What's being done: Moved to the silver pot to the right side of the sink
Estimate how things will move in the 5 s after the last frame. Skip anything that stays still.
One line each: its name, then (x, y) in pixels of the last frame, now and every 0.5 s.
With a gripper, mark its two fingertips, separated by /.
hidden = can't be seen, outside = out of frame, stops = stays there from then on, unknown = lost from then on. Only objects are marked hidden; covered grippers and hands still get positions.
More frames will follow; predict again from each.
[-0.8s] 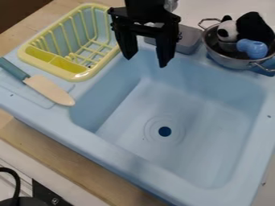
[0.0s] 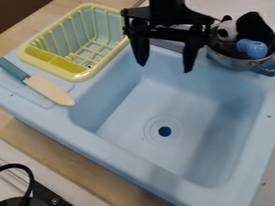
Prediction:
silver pot: (239, 46) (239, 46) (239, 46) (240, 46) (241, 46) (243, 47) (234, 50) (214, 70) (195, 100) (170, 118) (158, 116)
plush panda: (247, 30) (247, 30) (247, 30) (247, 29) (248, 29) (250, 30) (244, 35) (225, 58) (207, 90) (181, 107) (167, 103)
blue-handled scoop: (244, 47) (244, 47) (244, 47) (245, 47) (246, 46) (247, 47) (239, 50) (217, 73) (197, 105) (173, 123) (161, 121)
black robot gripper: (143, 66)/(187, 72) (164, 57)/(209, 52) (179, 54)/(223, 41) (185, 60)/(224, 46) (190, 66)/(224, 51) (203, 62)/(218, 53) (199, 64)/(208, 58) (177, 84)/(186, 77) (155, 112)/(165, 105) (133, 133)/(143, 125) (123, 133)/(135, 127)

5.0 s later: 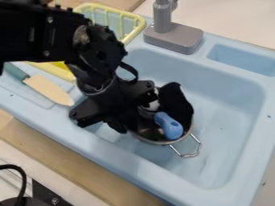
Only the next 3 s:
black robot gripper: (123, 133)/(135, 127) (123, 133)/(137, 126) (109, 131)/(135, 122) (95, 129)/(133, 117) (99, 123)/(144, 108) (114, 96)/(159, 88) (125, 65)/(168, 63)

